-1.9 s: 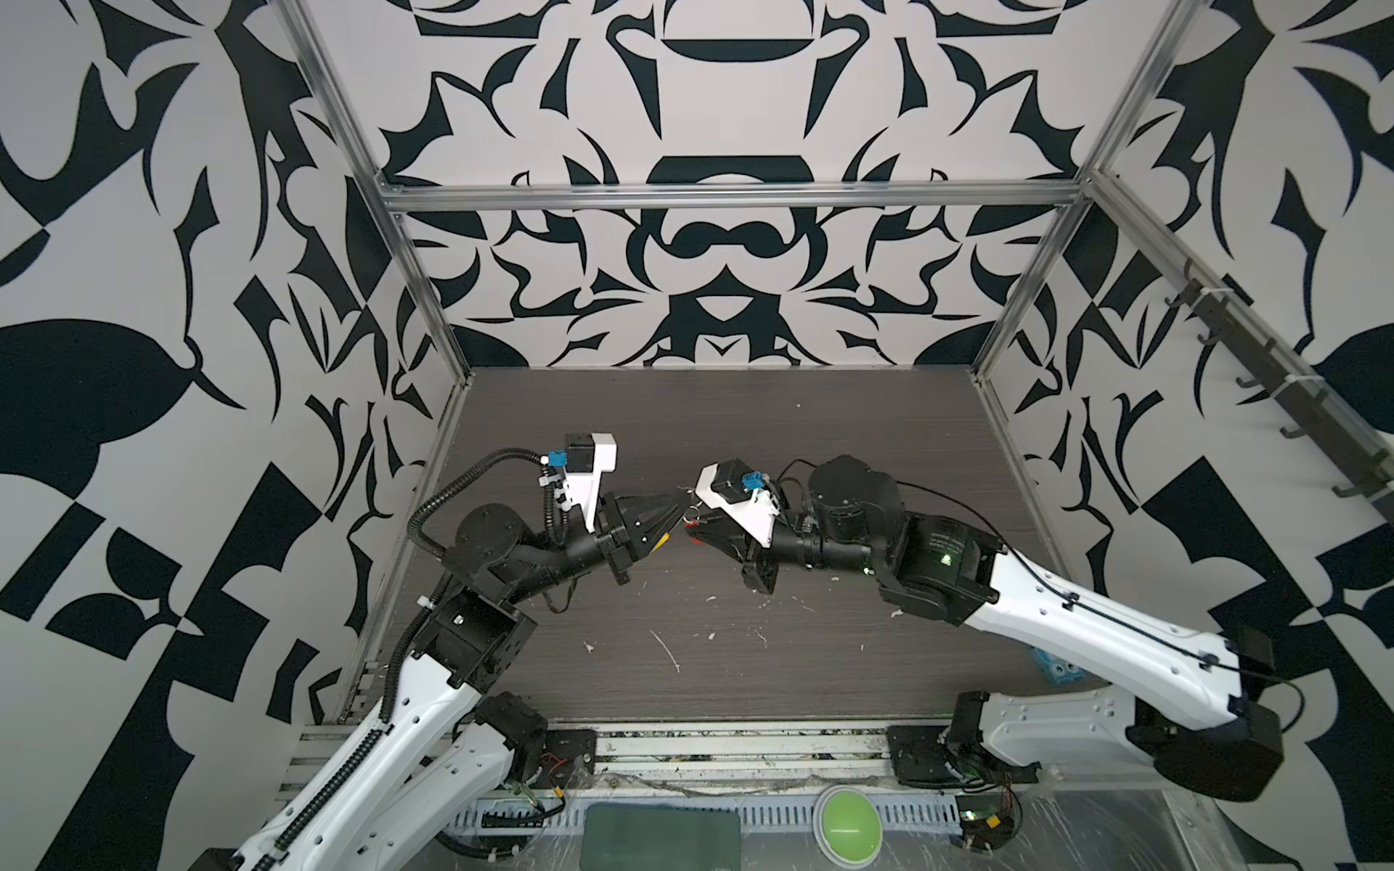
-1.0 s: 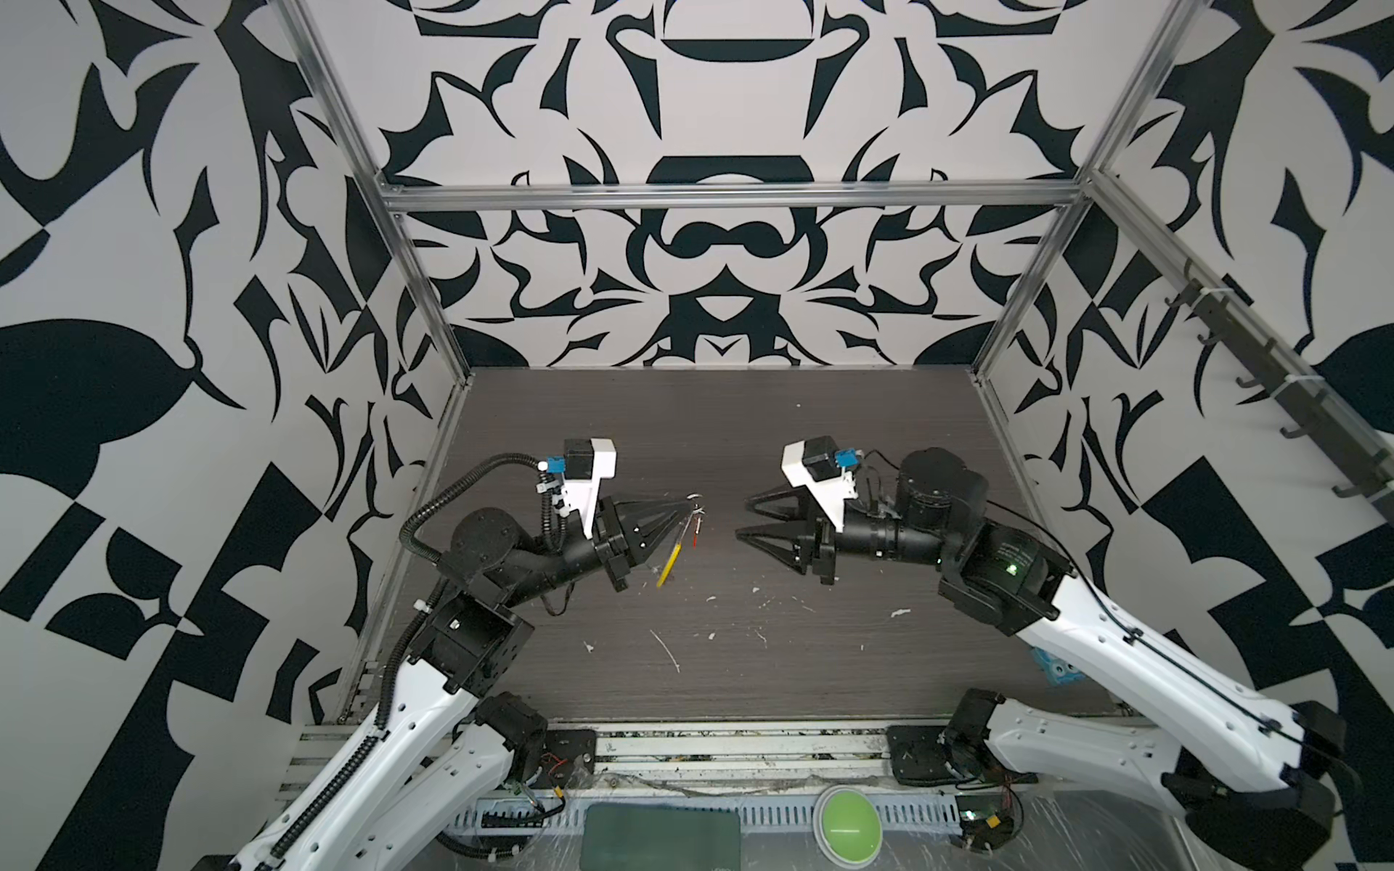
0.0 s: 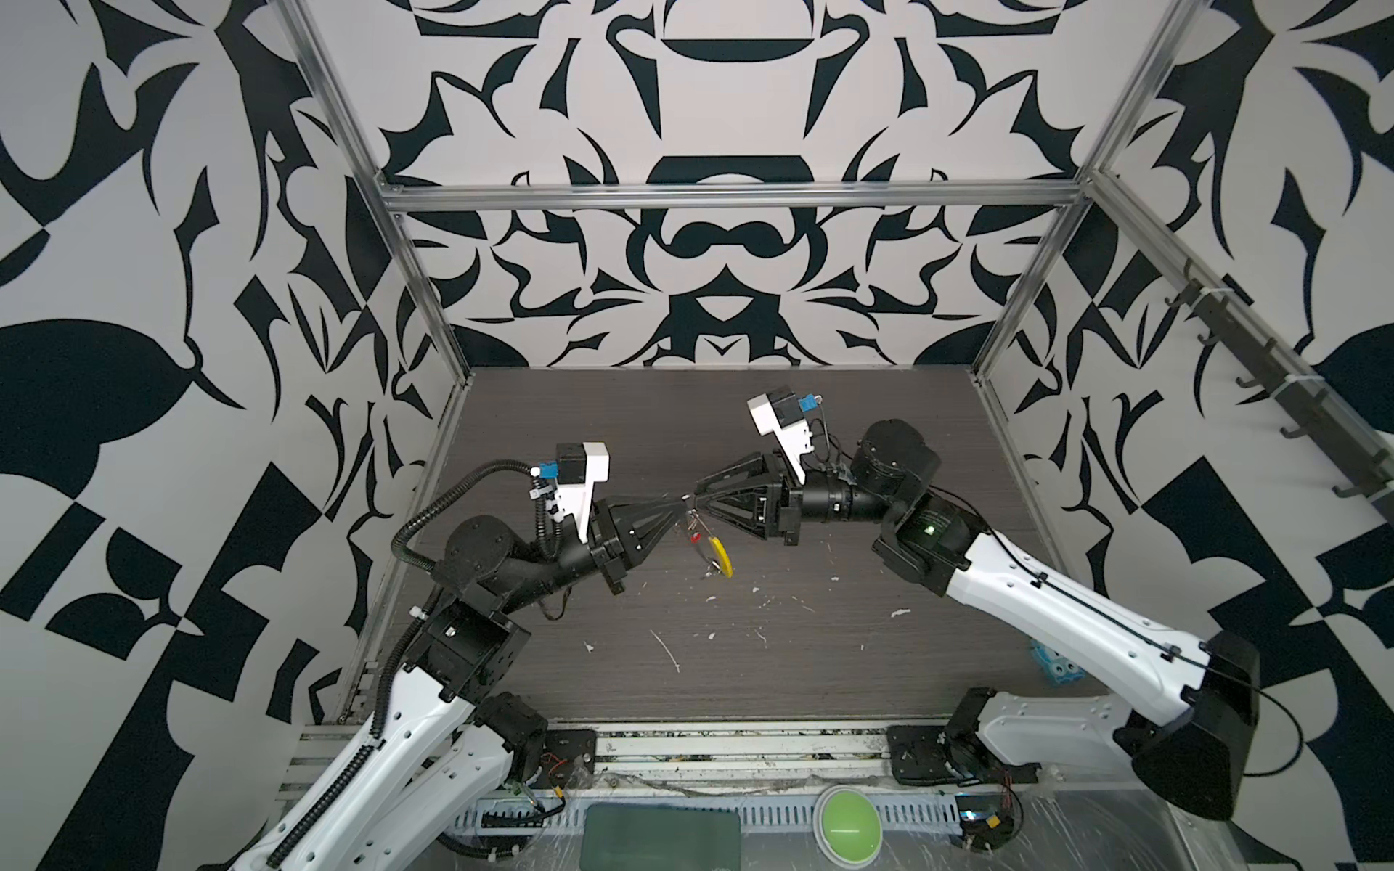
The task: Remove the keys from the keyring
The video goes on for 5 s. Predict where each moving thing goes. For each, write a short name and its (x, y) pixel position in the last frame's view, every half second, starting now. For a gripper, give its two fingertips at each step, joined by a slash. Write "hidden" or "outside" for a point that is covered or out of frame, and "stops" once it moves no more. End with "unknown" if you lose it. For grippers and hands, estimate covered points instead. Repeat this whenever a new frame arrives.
large metal keyring with yellow sleeve: (706, 542) (698, 549) (690, 556) (697, 566) (719, 577) (710, 579) (714, 590) (716, 577) (715, 570) stops
red-headed key: (695, 529) (697, 535) (699, 541) (725, 547) (730, 564) (730, 560) (728, 562) (725, 559) (717, 556) stops
blue-headed key: (712, 571) (705, 577) (698, 584) (699, 594) (714, 597) (714, 605) (723, 621) (718, 600) stops
robot's left gripper: (684, 504)/(684, 504) (683, 504)/(683, 505) (682, 504)/(684, 508) (690, 510)/(698, 526) (708, 533)/(712, 542) (707, 534)/(711, 542) (710, 533)/(712, 537) (712, 536)/(712, 536) (709, 527)/(709, 527) stops
robot's right gripper: (696, 501)/(695, 486) (694, 502)/(694, 494) (692, 505)/(692, 505) (714, 523)/(714, 522) (719, 538)/(719, 538) (719, 537)/(719, 537) (718, 538)/(718, 537) (717, 536)/(717, 536) (734, 536)/(739, 509) (723, 551)/(732, 519) (709, 548)/(718, 521)

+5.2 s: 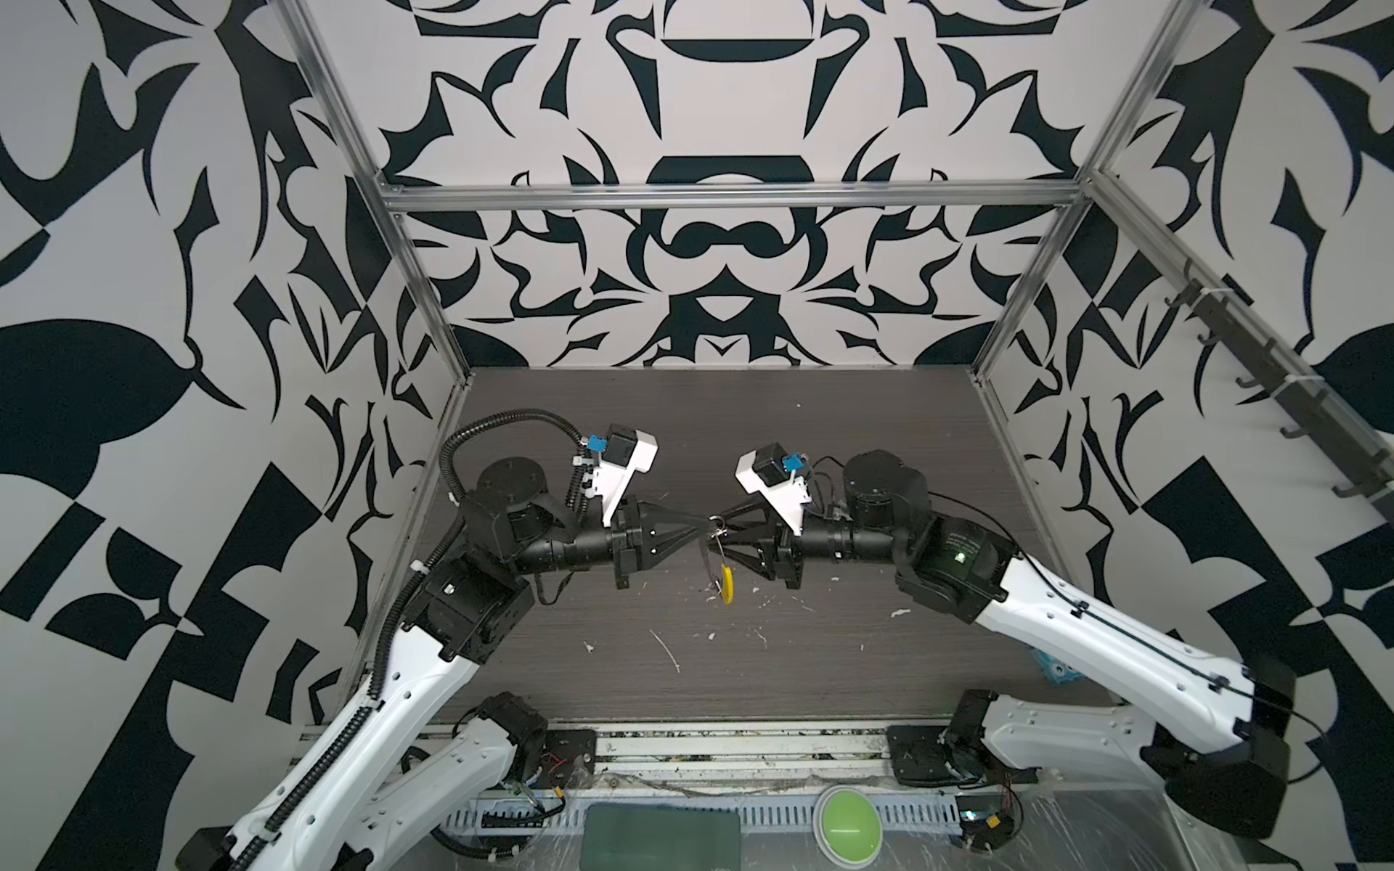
large metal keyring with yellow sleeve: (719, 568) (716, 566) (700, 566) (684, 554) (677, 537) (675, 544) (679, 569) (692, 576) stops
red-headed key: (721, 551) (718, 550) (707, 552) (695, 550) (686, 546) (689, 545) (705, 549) (717, 554) (711, 550) stops
blue-headed key: (714, 592) (714, 592) (704, 598) hidden hidden hidden (680, 597) (690, 604) stops
robot's right gripper: (709, 544)/(715, 522) (707, 544)/(710, 534) (704, 542)/(705, 540) (683, 543)/(684, 541) (674, 539)/(674, 537) (675, 544)/(675, 542) (696, 554)/(697, 552) (707, 554)/(708, 551) (712, 575)/(720, 548) (719, 508)/(723, 486) (705, 517)/(702, 495)

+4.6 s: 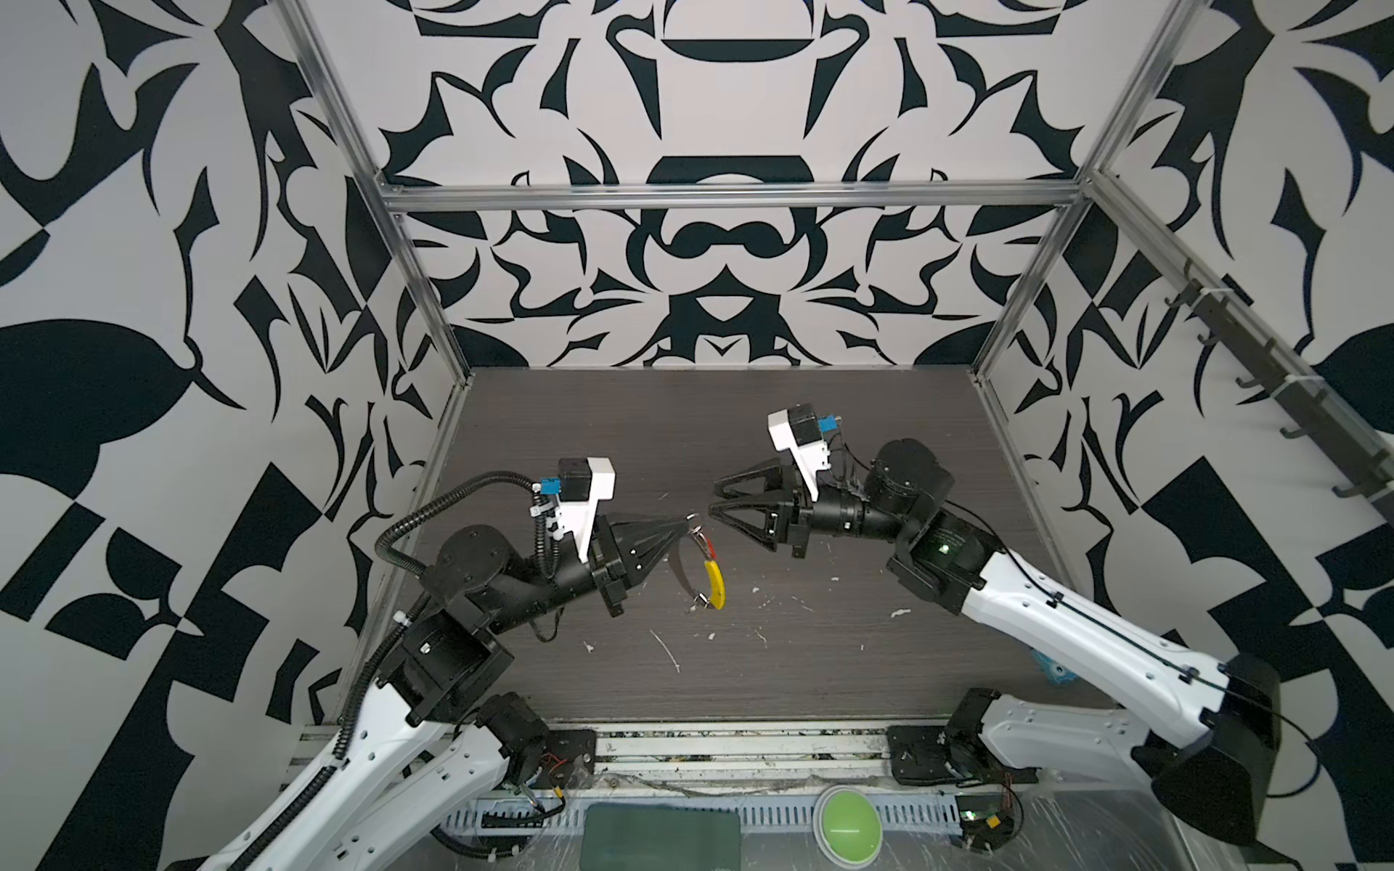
large metal keyring with yellow sleeve: (697, 571) (695, 569) (696, 567) (689, 564) (696, 574) (709, 591) stops
red-headed key: (706, 547) (701, 545) (698, 544) (697, 544) (705, 554) (717, 566) stops
robot's left gripper: (688, 522)/(688, 523) (686, 519)/(686, 519) (686, 518)/(686, 518) (687, 517)/(687, 517) (675, 512)/(690, 534) (700, 531)/(708, 544) (710, 544)/(713, 550) stops
robot's right gripper: (711, 507)/(713, 486) (701, 525)/(698, 503) (699, 525)/(697, 513) (696, 520)/(696, 519) (701, 528)/(701, 528) (718, 541)/(718, 541) (720, 550)/(720, 549) (721, 552)/(721, 551) (719, 550)/(719, 547) (726, 553)/(728, 527) (730, 565)/(732, 533)

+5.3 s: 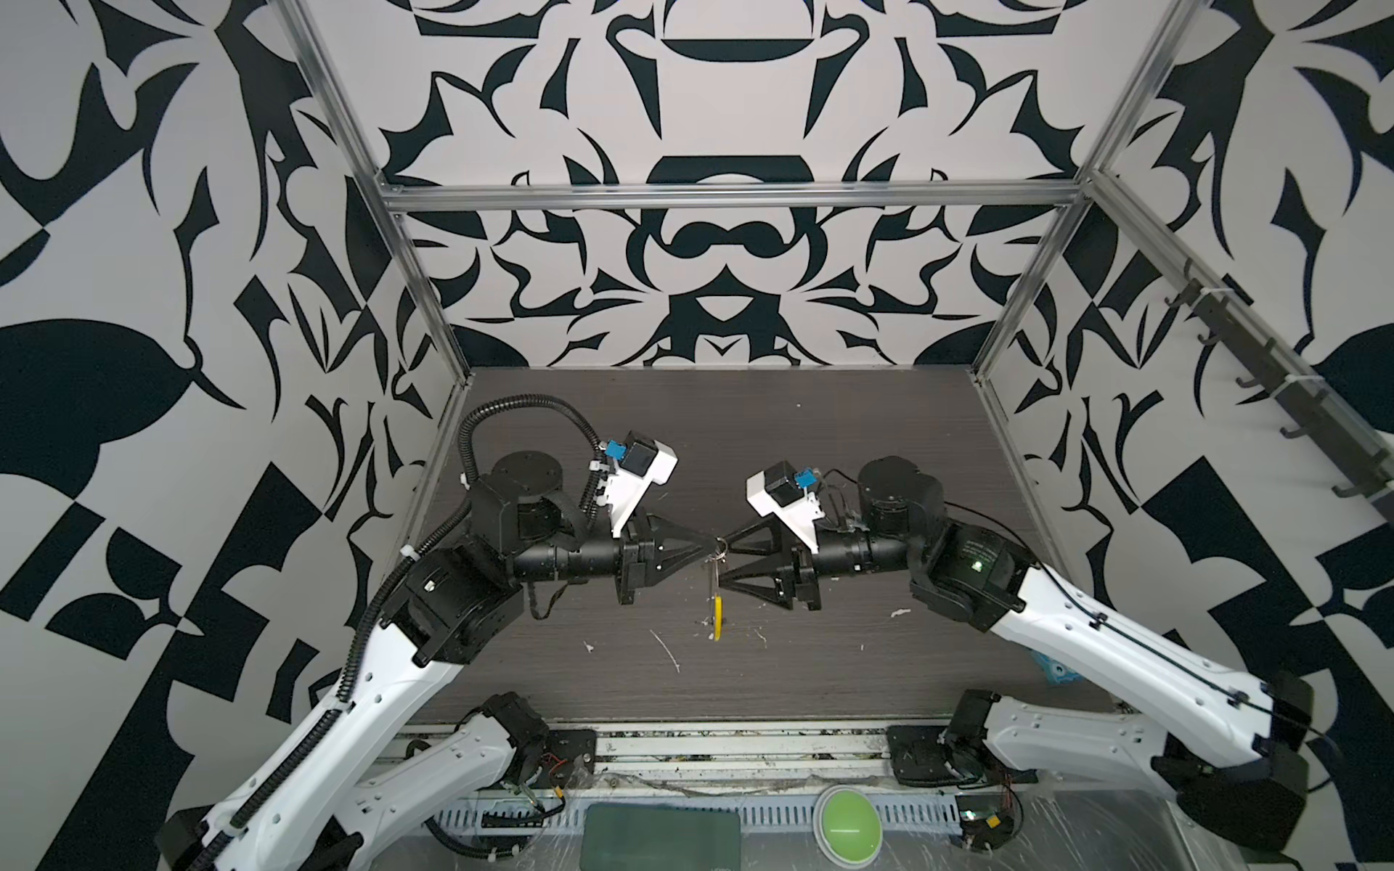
large metal keyring with yellow sleeve: (714, 597) (721, 582) (708, 592) (686, 594) (677, 585) (677, 575) (677, 566) (681, 557) (692, 550) (704, 546) (719, 554)
red-headed key: (717, 577) (725, 571) (719, 568) (701, 565) (699, 568) (717, 572) (735, 576) (747, 579) stops
blue-headed key: (710, 625) (722, 611) (701, 631) (670, 644) (670, 621) (674, 608) (677, 594) (684, 584) (697, 579) (710, 579) (722, 611)
robot's left gripper: (715, 545)/(715, 545) (713, 543)/(714, 543) (710, 536)/(711, 536) (703, 524)/(703, 524) (682, 524)/(683, 524) (648, 520)/(649, 520) (652, 520)/(653, 520) (662, 516)/(663, 516) (669, 504)/(669, 504) (648, 504)/(677, 519) (671, 531)/(696, 556)
robot's right gripper: (718, 580)/(719, 547) (707, 570)/(711, 547) (707, 555)/(707, 554) (683, 571)/(683, 569) (692, 569)/(693, 567) (752, 545)/(753, 545) (756, 568)/(775, 559) (718, 513)/(734, 491) (675, 544)/(690, 517) (698, 521)/(699, 519) (715, 542)/(715, 541)

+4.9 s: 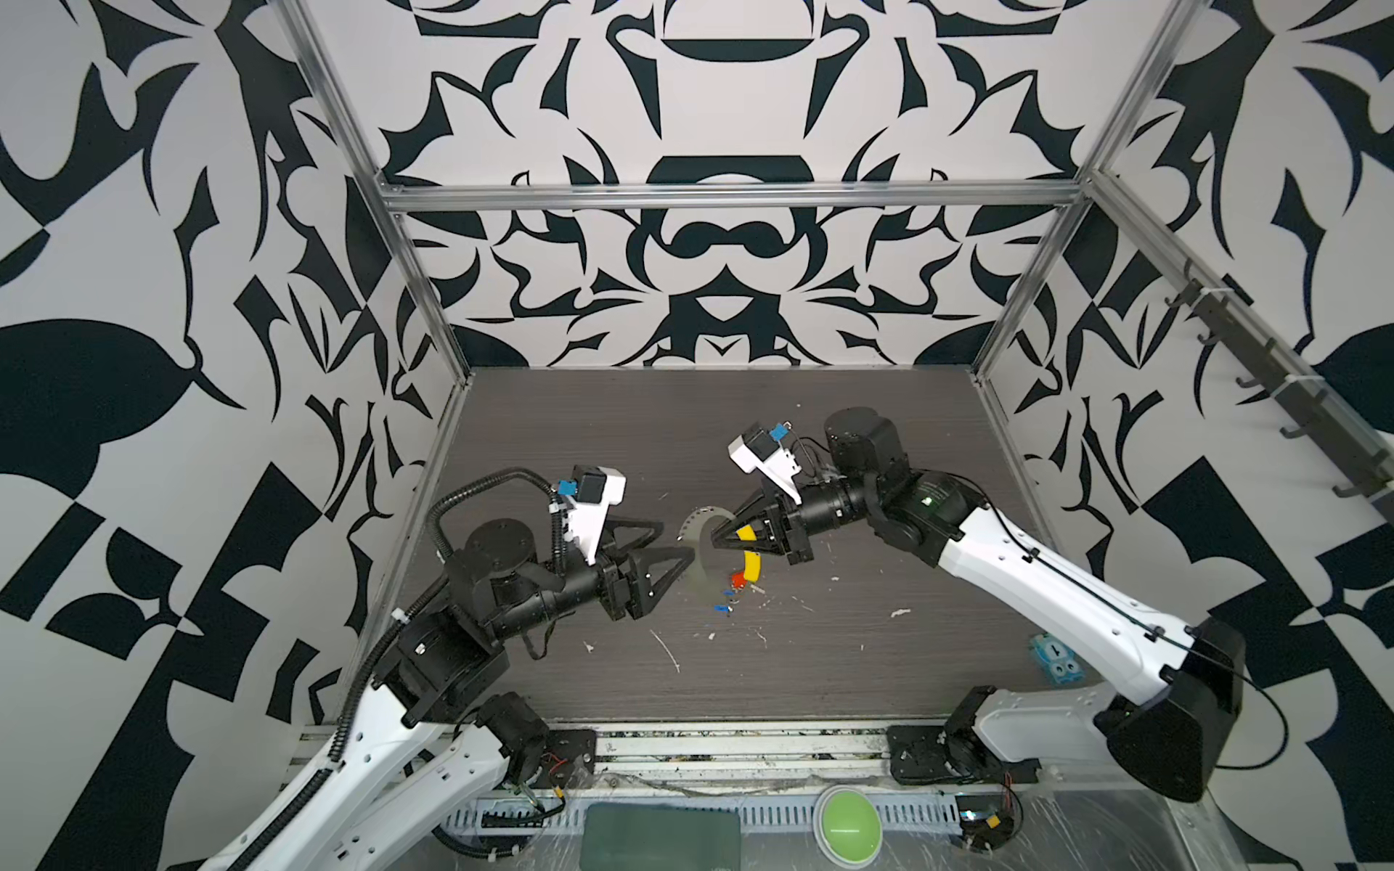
large metal keyring with yellow sleeve: (719, 553) (721, 557) (704, 517) (686, 477) (684, 475) (695, 483) (722, 485) (736, 485) (736, 483) (725, 488) (712, 525)
blue-headed key: (721, 610) (725, 616) (718, 568) (710, 520) (710, 514) (706, 527) hidden hidden (701, 501) (697, 518) (714, 592)
robot's left gripper: (665, 527)/(694, 553) (696, 545)/(698, 548) (679, 502)/(681, 502) (664, 475)/(666, 475) (661, 476)/(663, 476) (675, 478)/(677, 479) (705, 493)/(708, 494) (723, 490)/(726, 491) (720, 495)/(746, 513) (632, 482)/(666, 490) (656, 498)/(681, 505)
robot's right gripper: (714, 539)/(714, 538) (715, 543)/(714, 542) (739, 501)/(747, 486) (716, 523)/(732, 505) (721, 522)/(738, 506) (726, 501)/(751, 484) (734, 463)/(758, 464) (724, 471)/(742, 478) (749, 468)/(753, 470) (744, 472)/(745, 472) (730, 501)/(730, 500)

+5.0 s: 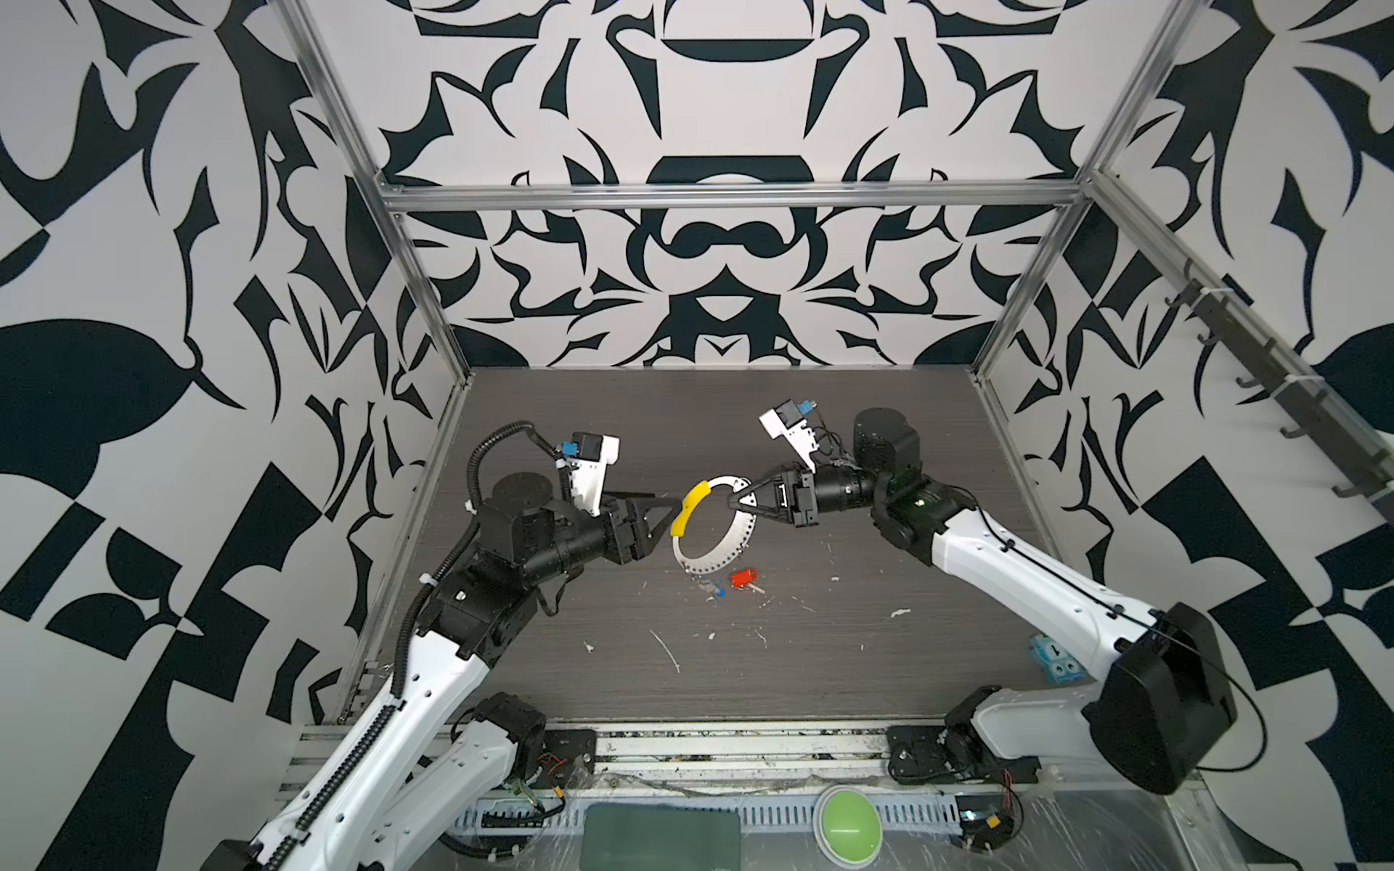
large metal keyring with yellow sleeve: (712, 525) (700, 505) (691, 485) (696, 463) (701, 459) (700, 459) (701, 458) (698, 454) (694, 459) (702, 500) (704, 533)
blue-headed key: (714, 592) (697, 567) (688, 541) (707, 520) (712, 518) (710, 518) (712, 518) (712, 515) (717, 512) (725, 504) (730, 517)
robot's left gripper: (656, 498)/(681, 505) (695, 517)/(696, 518) (676, 487)/(678, 487) (690, 467)/(692, 466) (692, 462)/(695, 461) (692, 462)/(695, 461) (695, 461)/(698, 461) (692, 459)/(695, 459) (689, 456)/(692, 456) (679, 480)/(700, 478) (668, 521)/(702, 536)
robot's right gripper: (730, 501)/(730, 500) (726, 496)/(726, 495) (756, 459)/(764, 451) (716, 517)/(729, 504) (712, 519)/(726, 507) (704, 521)/(718, 509) (705, 519)/(711, 515) (708, 516)/(709, 515) (715, 514)/(715, 513) (723, 502)/(723, 502) (737, 488)/(738, 488)

